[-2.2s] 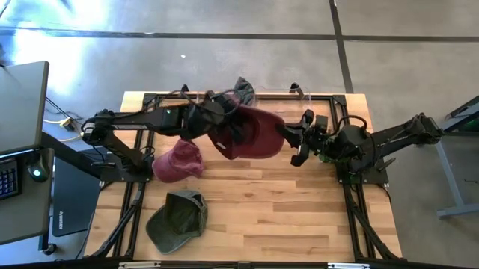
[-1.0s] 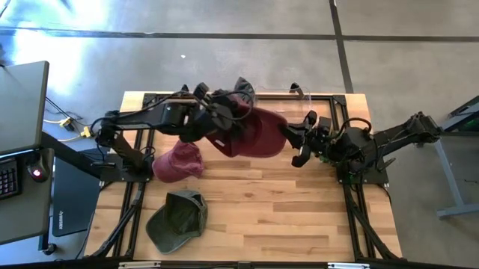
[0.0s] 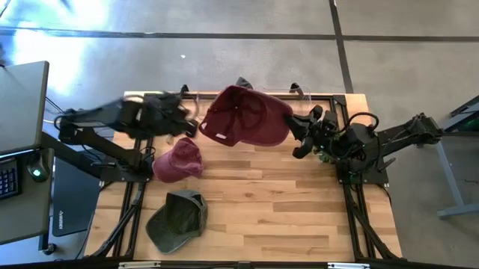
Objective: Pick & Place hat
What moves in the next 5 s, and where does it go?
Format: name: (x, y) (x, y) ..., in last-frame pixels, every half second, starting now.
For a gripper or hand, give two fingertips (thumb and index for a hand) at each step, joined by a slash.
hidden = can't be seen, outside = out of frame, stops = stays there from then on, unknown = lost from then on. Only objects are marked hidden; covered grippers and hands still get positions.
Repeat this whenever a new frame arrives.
maroon baseball cap: (246, 117) (250, 120) (254, 123) (257, 126) (258, 124) (257, 123) (257, 123) (257, 124) (256, 126) stops
robot's left gripper: (191, 111)/(191, 111) (236, 105)/(236, 105) (253, 117)/(253, 117) (232, 123)/(232, 123) (249, 136)/(249, 136) (234, 116)/(234, 116) (243, 98)/(243, 98) (237, 117)/(237, 117) (250, 95)/(250, 95) (241, 114)/(241, 114) (218, 127)/(219, 130)

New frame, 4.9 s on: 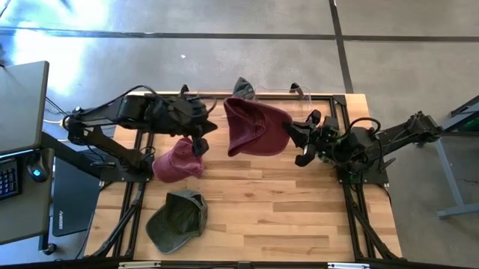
maroon baseball cap: (256, 128) (256, 130) (257, 133) (252, 135) (241, 140) (235, 144) (249, 146) (251, 148) (252, 152) (257, 142) (261, 133)
robot's left gripper: (217, 127)/(217, 128) (228, 132)/(231, 145) (229, 127)/(230, 134) (242, 135)/(240, 140) (237, 144)/(237, 144) (236, 140)/(236, 140) (243, 139)/(243, 140) (246, 143)/(246, 143) (246, 148)/(246, 148) (240, 153)/(240, 154) (248, 144)/(248, 144)
robot's right gripper: (283, 122)/(283, 122) (283, 126)/(283, 126) (284, 127)/(285, 127) (285, 127)/(285, 127) (282, 131)/(283, 128) (304, 127)/(306, 123) (271, 165)/(271, 156) (250, 154)/(253, 140) (248, 144)/(250, 138) (266, 126)/(266, 126) (267, 115)/(267, 114)

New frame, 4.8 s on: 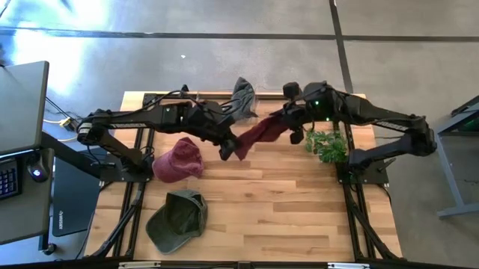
maroon baseball cap: (262, 132) (259, 135) (268, 118) (276, 110) (283, 105) (288, 102) (288, 102) (289, 101) (292, 102) (293, 106) (290, 107)
hand on the right: outside outside outside outside outside (341, 246)/(373, 235) (342, 248)/(371, 238) (343, 251)/(370, 242) (344, 254)/(370, 246) outside outside
robot's left gripper: (243, 147)/(243, 148) (249, 130)/(249, 136) (240, 96)/(243, 106) (238, 87)/(243, 97) (238, 87)/(243, 97) (264, 90)/(268, 101) (277, 102)/(281, 113) (284, 104)/(287, 110) (284, 109)/(284, 110) (282, 110)/(282, 110) (264, 112)/(264, 112)
robot's right gripper: (272, 112)/(272, 112) (262, 117)/(262, 117) (266, 101)/(266, 101) (284, 82)/(284, 82) (295, 84)/(295, 84) (293, 86)/(293, 86) (292, 87)/(292, 86) (292, 87)/(292, 86) (296, 81)/(298, 77) (297, 98)/(305, 96) (299, 117)/(308, 116)

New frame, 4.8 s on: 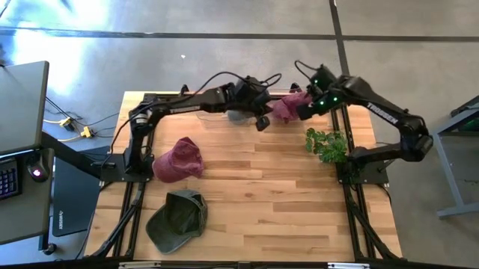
maroon baseball cap: (290, 107) (289, 106) (289, 106) (290, 105) (291, 104) (294, 103) (300, 102) stops
robot's left gripper: (272, 110)/(273, 110) (254, 116)/(254, 116) (248, 113)/(248, 114) (248, 113)/(248, 113) (246, 112)/(246, 112) (245, 112)/(245, 112) (235, 108)/(236, 108) (202, 105)/(202, 106) (189, 125)/(189, 126) (182, 151)/(182, 152) (180, 172)/(181, 176)
robot's right gripper: (300, 115)/(309, 113) (294, 111)/(302, 111) (295, 98)/(296, 98) (300, 90)/(300, 90) (300, 87)/(300, 86) (301, 93)/(301, 93) (306, 94)/(306, 94) (312, 90)/(314, 89) (282, 87)/(286, 84) (254, 128)/(256, 122) (263, 159)/(264, 153)

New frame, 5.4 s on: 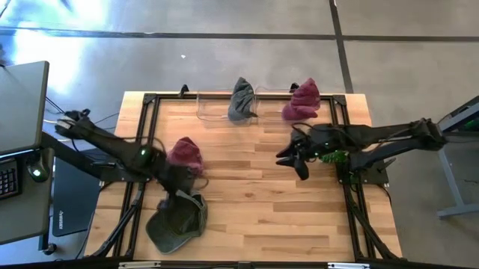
olive green baseball cap: (177, 220) (194, 208) (210, 197) (224, 190) (238, 183) (250, 181) (251, 197) stops
robot's left gripper: (190, 196)/(185, 207) (208, 193)/(206, 205) (220, 175)/(220, 176) (224, 143)/(224, 143) (233, 144)/(233, 144) (249, 168)/(249, 168) (263, 179)/(262, 180) (234, 164)/(236, 172) (216, 166)/(217, 171) (231, 178)/(232, 182) (247, 171)/(248, 179)
robot's right gripper: (275, 163)/(276, 157) (278, 167)/(277, 161) (280, 178)/(280, 172) (282, 163)/(280, 154) (276, 159)/(274, 145) (282, 164)/(280, 150) (293, 176)/(293, 164) (284, 200)/(283, 190) (259, 193)/(259, 192) (258, 192)/(258, 192) (263, 196)/(263, 196)

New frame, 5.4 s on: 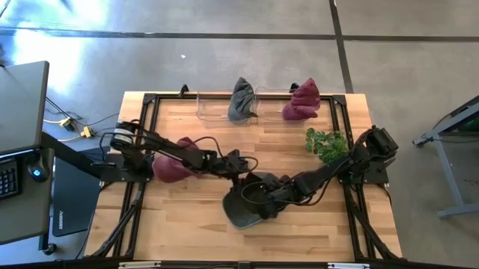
olive green baseball cap: (252, 200) (255, 196) (259, 189) (262, 184) (262, 183) (261, 173) (259, 183) (250, 155) (252, 166) (253, 177) (254, 184)
robot's left gripper: (251, 172)/(252, 182) (257, 178)/(257, 179) (265, 175)/(265, 175) (262, 172)/(262, 172) (260, 175)/(260, 175) (264, 172)/(264, 172) (258, 170)/(258, 170) (252, 155)/(252, 155) (257, 162)/(257, 162) (260, 172)/(260, 172) (267, 172)/(267, 173)
robot's right gripper: (262, 199)/(262, 198) (263, 198)/(263, 198) (274, 186)/(274, 186) (263, 175)/(263, 175) (260, 169)/(260, 169) (265, 180)/(265, 180) (259, 179)/(259, 179) (270, 180)/(270, 180) (292, 170)/(294, 168) (282, 184)/(283, 170) (271, 187)/(270, 174)

